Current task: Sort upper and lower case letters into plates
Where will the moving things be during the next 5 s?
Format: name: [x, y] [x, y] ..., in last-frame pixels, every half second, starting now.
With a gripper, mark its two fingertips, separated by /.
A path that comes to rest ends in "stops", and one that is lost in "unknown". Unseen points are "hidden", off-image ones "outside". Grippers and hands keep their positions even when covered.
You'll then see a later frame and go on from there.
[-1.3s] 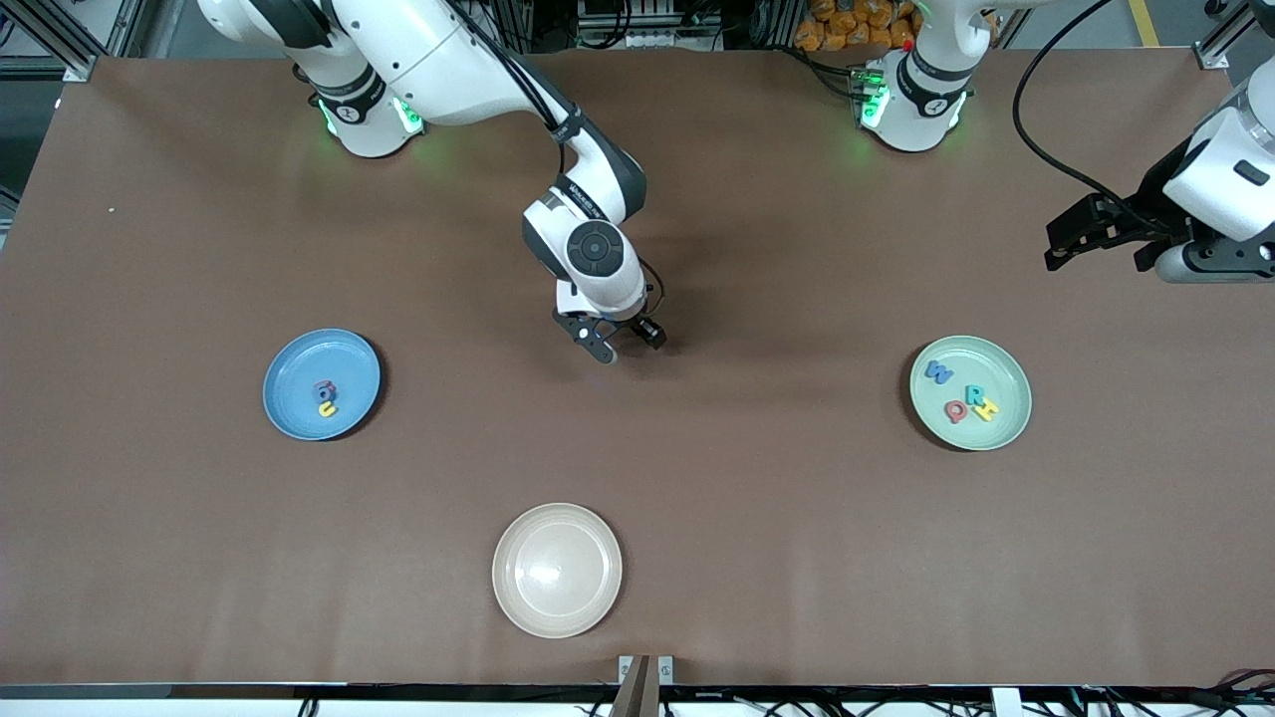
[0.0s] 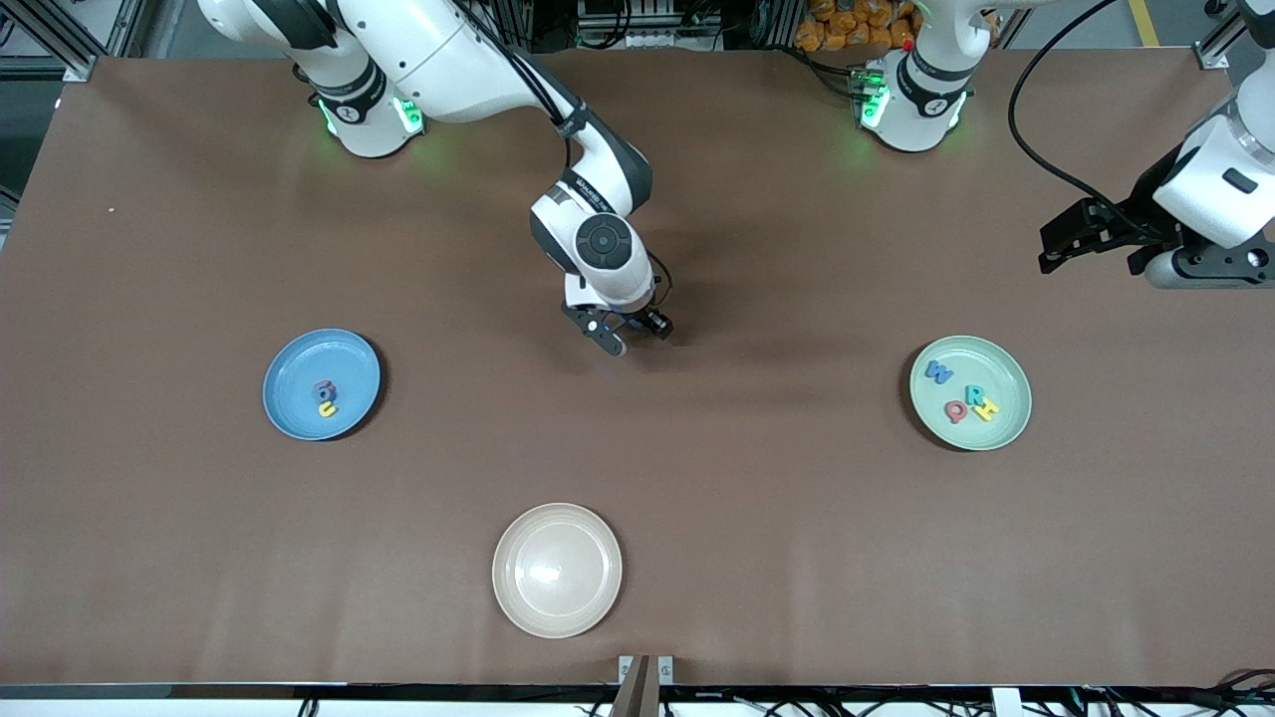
robot's right gripper: [627, 303]/[656, 329] [629, 308]/[654, 329] [639, 316]/[650, 326] [630, 318]/[641, 327] [528, 337]/[541, 347] [349, 375]/[362, 384] [312, 385]/[326, 393] [264, 379]/[305, 402] [143, 322]/[208, 342] [93, 284]/[174, 292] [97, 278]/[178, 284]

